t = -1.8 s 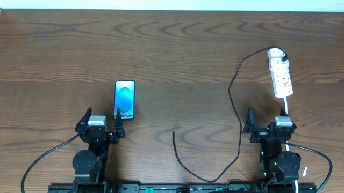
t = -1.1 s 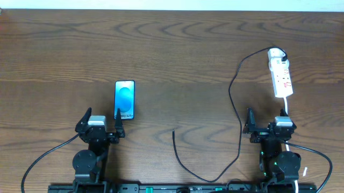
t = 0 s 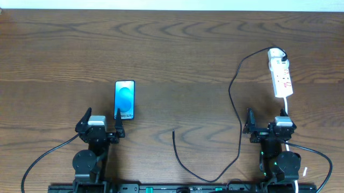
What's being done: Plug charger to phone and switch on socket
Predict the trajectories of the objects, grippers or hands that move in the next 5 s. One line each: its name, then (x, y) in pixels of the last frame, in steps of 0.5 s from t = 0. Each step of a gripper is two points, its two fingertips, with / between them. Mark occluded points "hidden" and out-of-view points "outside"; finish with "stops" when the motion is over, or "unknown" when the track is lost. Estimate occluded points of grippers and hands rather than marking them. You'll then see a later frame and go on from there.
robot's left gripper: (92, 109)/(118, 110) (92, 109)/(118, 110) (92, 109)/(118, 110) (92, 109)/(118, 110) (92, 110)/(118, 111) (87, 104)/(115, 106) (90, 85)/(117, 88) (92, 80)/(119, 84) (93, 73)/(120, 75) (100, 86)/(124, 86) (101, 87)/(125, 87)

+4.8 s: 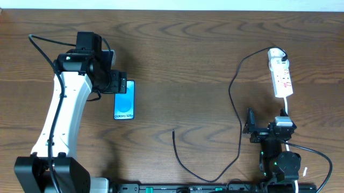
robot's left gripper: (101, 87)/(125, 87) (107, 87)/(119, 87) (100, 86)/(127, 85) (100, 86)/(127, 85) (103, 86)/(130, 86) (109, 86)/(135, 87) (110, 85)/(136, 86) (112, 87)/(137, 88) (111, 91)/(136, 92) stops

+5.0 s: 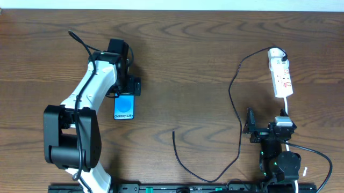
robot's left gripper: (110, 92)/(135, 93) (112, 96)/(136, 96) (113, 99)/(137, 99) (113, 98)/(137, 99) (114, 96)/(137, 96) (114, 98)/(138, 98) stops

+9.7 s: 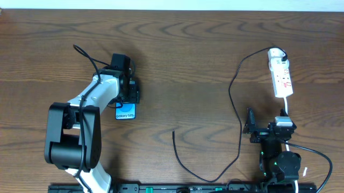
blue-screen smartphone: (126, 100) (124, 92) (136, 88) (151, 85) (164, 79) (170, 72) (170, 71) (168, 70) stops
robot's left gripper: (117, 99)/(135, 99) (116, 92)/(134, 92) (123, 88)/(140, 88) (143, 89)/(158, 85) (161, 81)/(170, 72) (168, 76)/(172, 62) (169, 78)/(172, 59) (165, 77)/(165, 56) stops

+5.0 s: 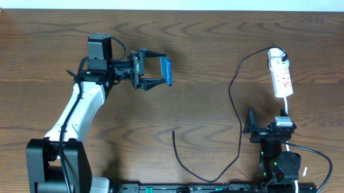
blue-screen smartphone: (166, 70) (166, 70) (166, 70) (166, 70) (166, 70) (166, 70) (165, 69) (164, 68) (163, 66) (160, 64) (155, 61)
robot's left gripper: (165, 77)/(165, 56) (165, 77)/(165, 56) (165, 77)/(165, 56) (165, 77)/(165, 56) (165, 77)/(165, 56) (165, 77)/(165, 56) (165, 77)/(165, 56) (165, 77)/(165, 56) (162, 74)/(163, 54) (157, 70)/(160, 52) (151, 67)/(155, 50)

